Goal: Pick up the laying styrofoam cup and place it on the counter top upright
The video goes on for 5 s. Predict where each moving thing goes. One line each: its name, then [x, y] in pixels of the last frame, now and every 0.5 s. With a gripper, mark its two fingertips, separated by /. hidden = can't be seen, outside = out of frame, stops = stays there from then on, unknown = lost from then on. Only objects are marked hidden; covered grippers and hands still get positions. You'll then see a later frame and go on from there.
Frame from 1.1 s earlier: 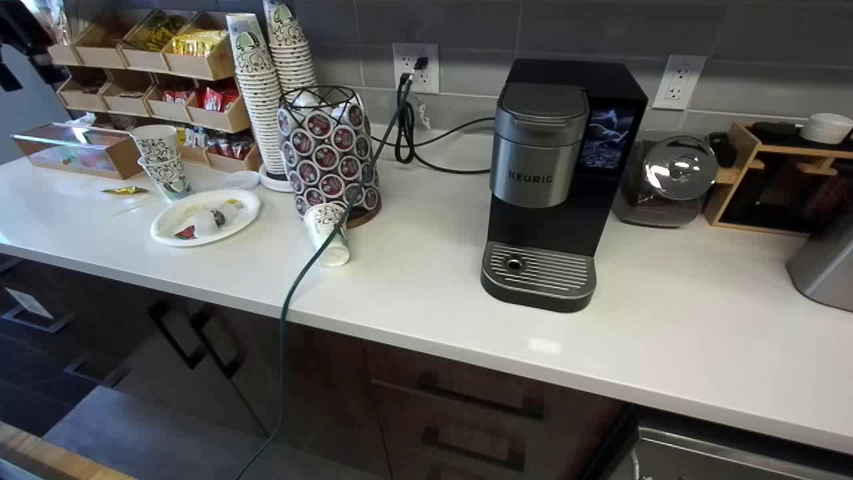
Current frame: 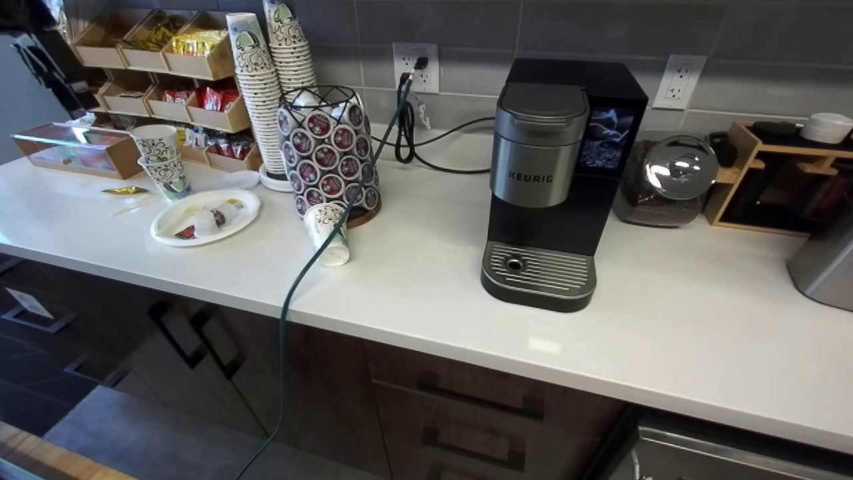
gripper: [95, 107]/[78, 110] [162, 158]/[162, 156] [164, 159]/[166, 157] [225, 176]/[218, 167] [283, 194]/[269, 189] [285, 201]/[277, 199] [284, 223]/[281, 217] [302, 225]/[299, 219] [308, 226]/[308, 217] [313, 231]/[318, 225] [315, 228]/[318, 226]

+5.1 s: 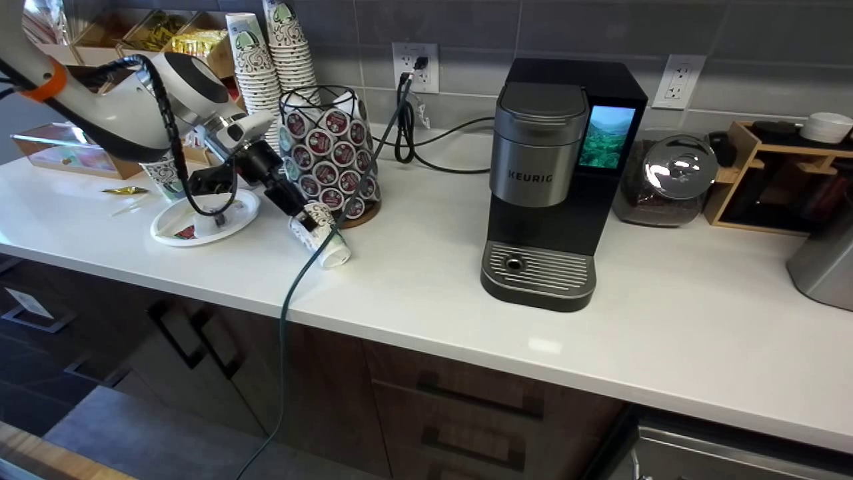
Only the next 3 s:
patterned white disposable cup: [320, 235] [286, 233] [252, 231] [217, 227] [187, 202] [224, 202] [241, 221]
gripper: [315, 228]/[318, 226] [305, 217]/[305, 217] [277, 216]/[276, 216] [224, 232]/[223, 232] [191, 206]/[191, 206] [235, 207]/[235, 207] [247, 230]/[244, 226]

